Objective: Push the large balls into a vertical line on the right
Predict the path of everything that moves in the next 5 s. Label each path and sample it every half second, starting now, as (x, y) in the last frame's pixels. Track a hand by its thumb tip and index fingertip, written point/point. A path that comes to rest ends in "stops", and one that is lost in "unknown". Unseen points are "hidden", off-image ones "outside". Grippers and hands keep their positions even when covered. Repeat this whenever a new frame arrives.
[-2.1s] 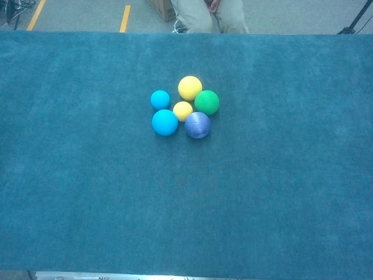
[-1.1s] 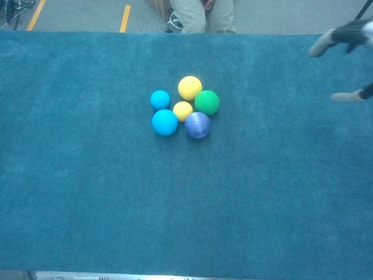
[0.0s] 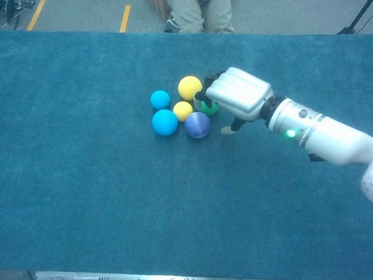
large purple ball: (198, 125) (198, 125) (198, 125) (198, 126) (199, 129) (216, 119) (259, 108) (267, 109) stops
right robot hand: (222, 131)/(198, 108) (212, 132)/(191, 110) (209, 135)/(188, 113) (207, 137)/(186, 114) (207, 141)/(186, 116) (223, 132)/(206, 108) (265, 120)/(250, 96) (273, 120)/(256, 94) (273, 119)/(245, 83) (244, 110)/(219, 79) (226, 114)/(203, 88)

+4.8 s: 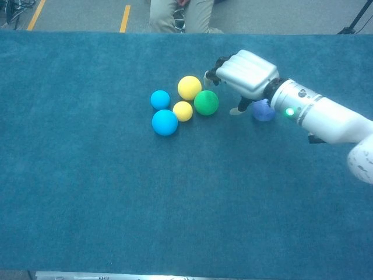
large green ball: (206, 103) (206, 103) (206, 102) (205, 101) (206, 102) (207, 103) (209, 103) (220, 94) (241, 84) (261, 82) (265, 86)
right robot hand: (231, 112)/(207, 85) (222, 116)/(199, 91) (219, 115)/(198, 91) (215, 113)/(195, 91) (213, 112)/(196, 91) (214, 114)/(199, 92) (216, 113)/(201, 92) (227, 104)/(213, 82) (248, 95)/(236, 72) (266, 92)/(255, 71) (271, 95)/(259, 72)

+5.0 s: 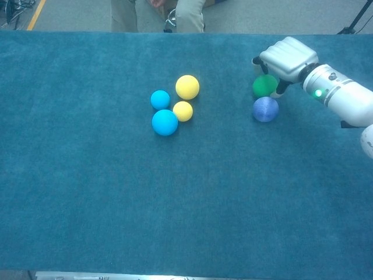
large yellow ball: (187, 87) (187, 87) (187, 87) (187, 87) (187, 87) (187, 87) (189, 89) (200, 86) (223, 94) (244, 111) (251, 122)
right robot hand: (271, 95)/(259, 72) (273, 94)/(258, 68) (271, 94)/(253, 64) (249, 88)/(227, 58) (220, 89)/(196, 60) (204, 96)/(180, 67) (199, 98)/(181, 75) (208, 96)/(193, 74) (232, 104)/(216, 82) (254, 121)/(236, 100) (264, 130)/(241, 107)

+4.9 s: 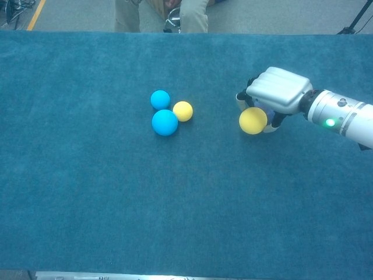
large yellow ball: (253, 121) (243, 125) (239, 126) (240, 125) (245, 126) (255, 127) (260, 127) (261, 125) stops
right robot hand: (264, 130)/(244, 108) (263, 128)/(233, 101) (250, 132)/(214, 103) (247, 137)/(211, 111) (254, 139)/(228, 118) (262, 139)/(241, 122) (267, 139)/(246, 122) (268, 138)/(242, 118) (262, 133)/(228, 109) (233, 122)/(197, 96) (198, 126)/(160, 102)

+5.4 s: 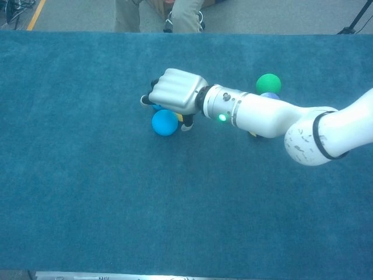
large blue ball: (165, 123) (165, 123) (176, 123) (205, 125) (234, 134) (245, 140) (249, 143) stops
small yellow ball: (183, 111) hidden (175, 112) (172, 113) stops
right robot hand: (182, 129)/(143, 104) (179, 134)/(149, 115) (186, 133)/(163, 117) (214, 136)/(191, 118) (245, 145)/(221, 127) (258, 150)/(228, 131) (263, 153)/(223, 131) (262, 149)/(219, 121) (276, 119)/(240, 82) (311, 96)/(289, 59) (327, 93)/(311, 60)
left robot hand: outside outside outside outside outside outside outside outside outside (27, 100)/(50, 79) (49, 99)/(74, 76)

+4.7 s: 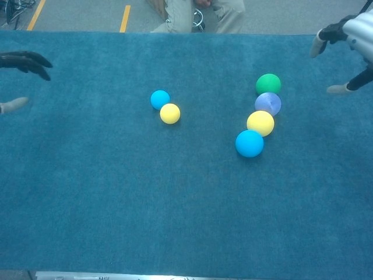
right robot hand: (328, 90)/(313, 56) (326, 95)/(309, 63) (280, 108)/(254, 77) (225, 119)/(193, 92) (197, 121)/(164, 97) (184, 125)/(156, 105) (178, 126)/(157, 111) (173, 125)/(157, 113) (172, 122)/(157, 109) (194, 113)/(173, 97) (202, 121)/(176, 103)
left robot hand: (27, 100)/(50, 79) (63, 98)/(90, 73) (63, 98)/(90, 70) (36, 102)/(61, 72) (18, 104)/(45, 72) (17, 105)/(43, 73) (17, 105)/(44, 73) (17, 106)/(44, 74) (16, 107)/(44, 76) (18, 109)/(45, 77) (17, 109)/(45, 79)

